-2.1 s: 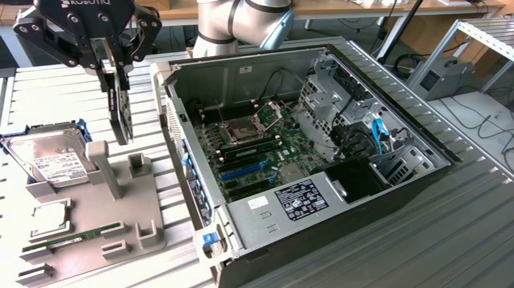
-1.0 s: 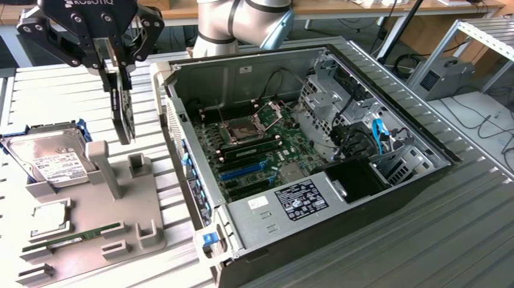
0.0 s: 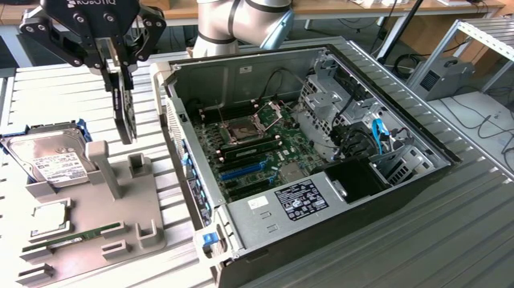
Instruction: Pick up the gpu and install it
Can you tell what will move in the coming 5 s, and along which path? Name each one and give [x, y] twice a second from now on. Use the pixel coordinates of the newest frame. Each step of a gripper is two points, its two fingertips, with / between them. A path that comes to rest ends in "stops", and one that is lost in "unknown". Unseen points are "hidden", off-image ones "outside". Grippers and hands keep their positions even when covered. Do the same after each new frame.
graphics card: [121, 98] [122, 98] [124, 97] [125, 97] [126, 97] [127, 97] [128, 96] [130, 96] stops
gripper: [128, 86]/[114, 88] [129, 86]/[115, 88] [129, 86]/[116, 88] [130, 86]/[117, 88] [132, 86]/[118, 88] [133, 86]/[120, 87] [134, 86]/[121, 87] [135, 85]/[122, 87] stops

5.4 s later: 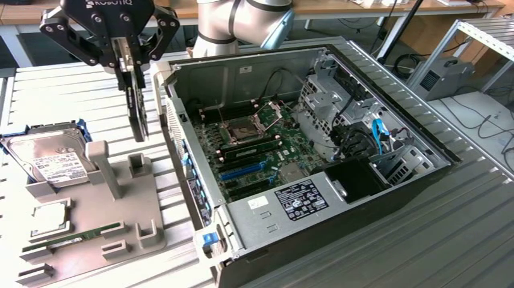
graphics card: [134, 96] [135, 96] [136, 96] [137, 95] [138, 95] [139, 95] [141, 95] stops

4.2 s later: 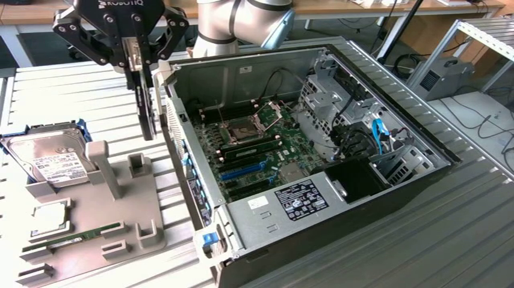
graphics card: [143, 95] [144, 95] [145, 94] [145, 94] [146, 94] [147, 94] [148, 94] [149, 94] [151, 94] stops
gripper: [148, 84]/[135, 86] [148, 84]/[136, 86] [149, 84]/[137, 85] [150, 84]/[137, 85] [151, 84]/[138, 85] [152, 84]/[139, 85] [153, 84]/[140, 85] [154, 84]/[141, 85] [155, 84]/[143, 85] stops

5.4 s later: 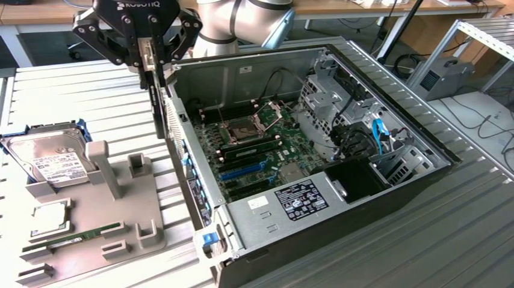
graphics card: [155, 94] [157, 94] [160, 94] [162, 94] [164, 93] [166, 93] [168, 93] [170, 93] [172, 93] stops
gripper: [160, 83]/[148, 85] [161, 83]/[149, 85] [165, 83]/[152, 85] [167, 83]/[155, 84] [169, 83]/[157, 84] [171, 82]/[159, 84] [172, 82]/[160, 84] [174, 82]/[162, 84] stops

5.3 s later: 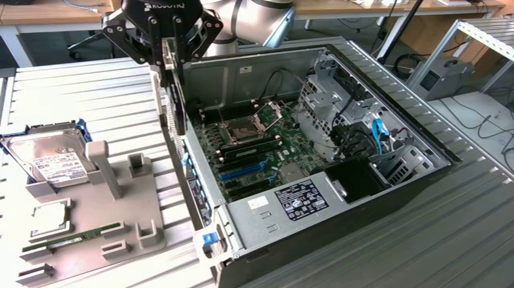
graphics card: [175, 92] [177, 92] [178, 92] [180, 92] [182, 92] [184, 92] [185, 92] [187, 92] stops
gripper: [179, 82]/[167, 83] [180, 81]/[169, 83] [182, 81]/[170, 83] [184, 81]/[172, 83] [185, 81]/[174, 83] [187, 81]/[175, 82] [188, 81]/[177, 83] [189, 81]/[178, 83] stops

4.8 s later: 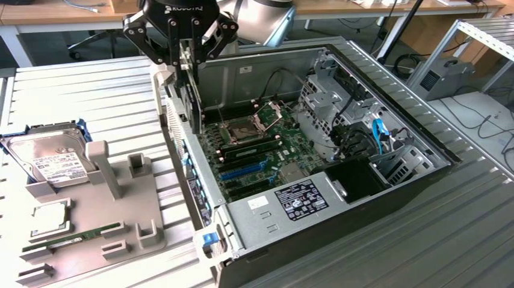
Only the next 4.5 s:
graphics card: [190, 92] [191, 92] [192, 92] [193, 92] [197, 94] [202, 95] [204, 98] stops
gripper: [193, 81]/[181, 83] [193, 81]/[182, 83] [194, 81]/[183, 83] [196, 82]/[185, 83] [197, 82]/[186, 83] [204, 84]/[193, 85] [206, 86]/[195, 87] stops

